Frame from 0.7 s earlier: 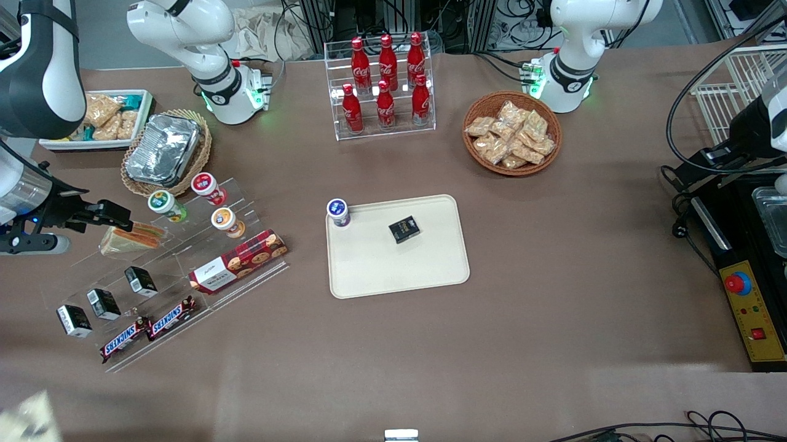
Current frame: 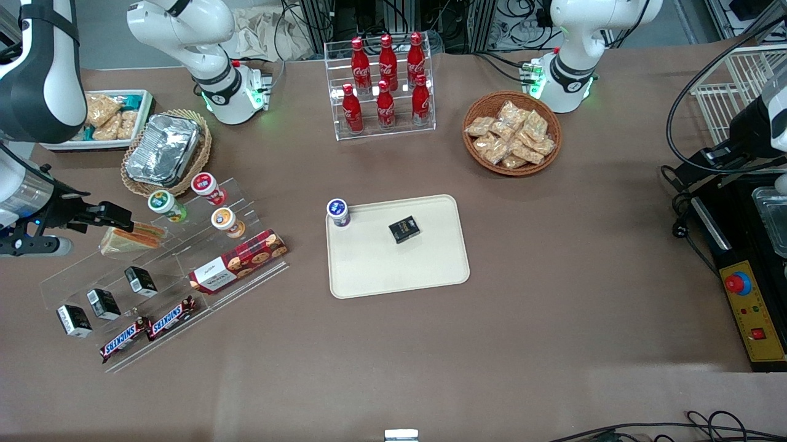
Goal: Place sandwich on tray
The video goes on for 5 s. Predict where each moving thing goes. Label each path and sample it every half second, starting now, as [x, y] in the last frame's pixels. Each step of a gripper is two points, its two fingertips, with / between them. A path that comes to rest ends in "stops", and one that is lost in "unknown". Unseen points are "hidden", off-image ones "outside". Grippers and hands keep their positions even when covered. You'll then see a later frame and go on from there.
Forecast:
wrapped triangular sandwich: [130, 237] [130, 237] [130, 237] [130, 237] [130, 237] [130, 237] [131, 237] [133, 238] [135, 238] [111, 243] [86, 248]
gripper: [89, 228]/[131, 227] [86, 227]/[129, 227] [79, 216]/[119, 223] [62, 205]/[90, 225] [73, 201]/[79, 237] [99, 206]/[93, 245] [118, 211]/[114, 247] [125, 219]/[121, 254] [127, 229]/[124, 249] [120, 235]/[121, 245] [79, 236]/[83, 244]

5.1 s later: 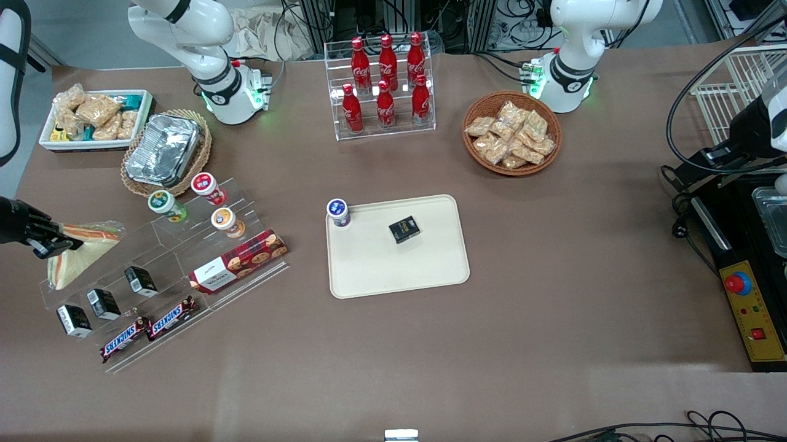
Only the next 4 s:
wrapped triangular sandwich: [82, 249] [127, 261] [233, 257] [289, 258] [345, 260] [379, 264] stops
gripper: [75, 237]/[80, 245] [110, 245]/[121, 246] [208, 239]/[218, 233] [317, 246]/[322, 241] [352, 255]/[355, 250] [365, 256]/[368, 251] [358, 267]/[372, 252] [319, 272]/[349, 248] [249, 251]/[290, 233]

